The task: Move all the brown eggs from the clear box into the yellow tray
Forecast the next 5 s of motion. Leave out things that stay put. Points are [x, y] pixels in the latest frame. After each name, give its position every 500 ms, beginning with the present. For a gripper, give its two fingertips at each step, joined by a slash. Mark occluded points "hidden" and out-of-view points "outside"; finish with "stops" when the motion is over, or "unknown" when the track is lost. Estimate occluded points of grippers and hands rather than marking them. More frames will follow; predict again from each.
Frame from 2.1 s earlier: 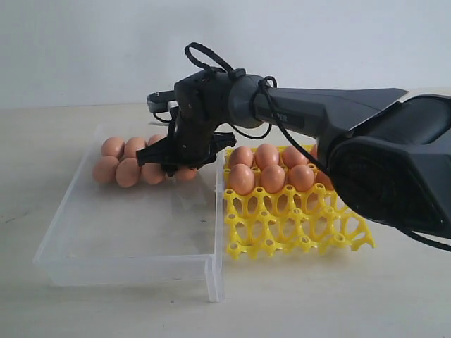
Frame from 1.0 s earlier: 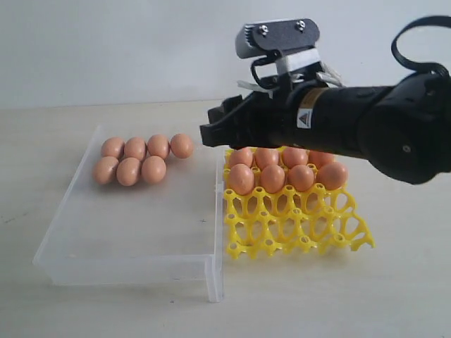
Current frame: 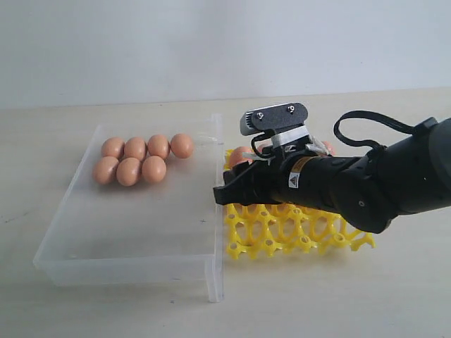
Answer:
brown egg: [154, 170] [154, 170] [154, 170] [154, 170] [154, 169] [155, 167] [156, 167] [156, 168] [157, 172] [156, 152] [156, 122]
brown egg: [128, 172] [128, 172] [128, 172] [128, 172] [128, 172] [129, 171] [129, 171] [128, 172] [124, 176] [122, 181] [122, 180]
robot's right gripper: [225, 178]/[252, 169] [225, 188]/[251, 180] [223, 181]/[254, 173] [206, 101]/[216, 99] [145, 165]/[150, 164] [126, 162]/[157, 159] [122, 140]/[154, 136] [129, 156]/[159, 150] [141, 175]/[168, 168] [117, 143]/[145, 133] [143, 117]/[174, 107]

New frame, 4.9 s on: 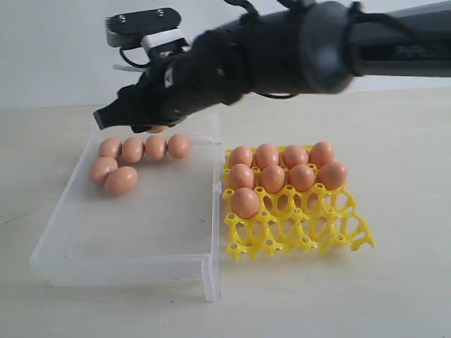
brown egg: [156, 122] hidden hidden hidden hidden hidden [275, 198] stops
robot's right gripper: [124, 117]/[156, 107] [245, 146]/[275, 139] [253, 163]/[282, 157] [253, 179]/[281, 173] [253, 187]/[280, 181] [251, 182]/[281, 176] [255, 175]/[279, 170] [135, 125]/[161, 122] [96, 152]/[130, 165] [100, 161]/[132, 173] [109, 157]/[141, 170]

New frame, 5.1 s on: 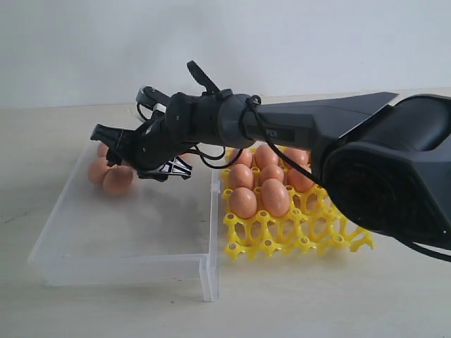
brown egg: [118, 180] [108, 187] [100, 191] [94, 191] [93, 191] [93, 192] [93, 192] [95, 192] [97, 191] [137, 169] [205, 137]
robot's right gripper: [110, 160]/[141, 173] [109, 165]/[133, 177] [104, 129]/[105, 129] [111, 146]/[132, 149] [93, 161]/[123, 168] [69, 169]/[100, 175] [72, 176]/[104, 179] [77, 180]/[108, 183] [83, 186]/[112, 189] [94, 156]/[125, 156] [191, 143]/[224, 139]

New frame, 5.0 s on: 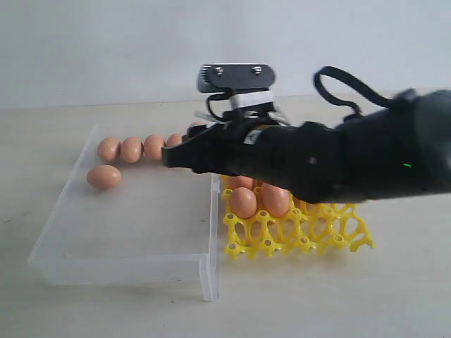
brown egg: [198, 137] [301, 148] hidden hidden [309, 194] [311, 195] [311, 195] [311, 196] stops
robot's right gripper: [182, 144]/[214, 140] [285, 156]/[319, 150] [299, 168]/[332, 165] [287, 186]/[318, 182] [295, 184]/[326, 181] [297, 183]/[328, 180] [297, 183]/[328, 180] [299, 177]/[330, 175] [296, 178]/[333, 175] [281, 168]/[318, 167] [205, 119]/[210, 118]

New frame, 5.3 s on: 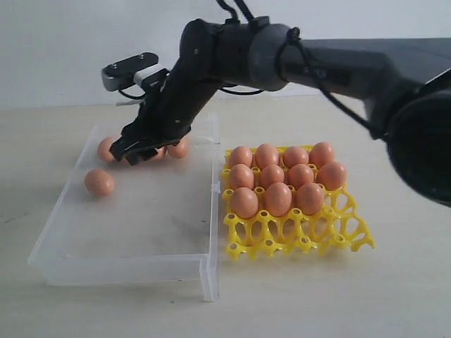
brown egg: [99, 182] [99, 182] [101, 183] [103, 185] hidden hidden [255, 132] hidden hidden hidden hidden
robot's right gripper: [131, 159]/[157, 143] [97, 176]/[123, 160] [89, 184]/[114, 168] [87, 191]/[113, 177] [85, 191]/[108, 178] [112, 144]/[140, 131] [265, 155]/[296, 143] [321, 180]/[352, 176] [316, 188]/[346, 184] [314, 190]/[344, 187] [313, 185]/[344, 182]

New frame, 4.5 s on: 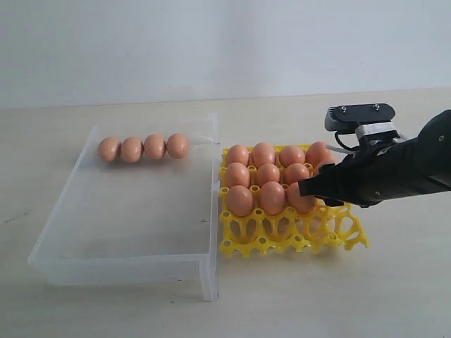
brown egg: [109, 149] [109, 149] [109, 149] [109, 149] [109, 149] [108, 151] [107, 155] [107, 158] stops
brown egg: [131, 149] [131, 149] [131, 149] [131, 149] [131, 149] [131, 151] [130, 154] [130, 158] stops
brown egg: [154, 147] [154, 147] [154, 147] hidden hidden hidden hidden [154, 156] stops
brown egg: [177, 146] [177, 146] [177, 146] hidden hidden hidden hidden [177, 156] stops
clear plastic box: [136, 208] [136, 208] [136, 208] [136, 208] [136, 208] [135, 210] [134, 216] [132, 221] stops
robot's right gripper: [314, 190]/[344, 187] [313, 185]/[344, 182] [310, 186]/[347, 181] [296, 169]/[311, 168] [184, 170]/[185, 169] [159, 247]/[159, 247] [160, 278]/[160, 278] [138, 124]/[162, 120] [145, 129]/[174, 136] [166, 135]/[194, 141] [166, 137]/[194, 144]

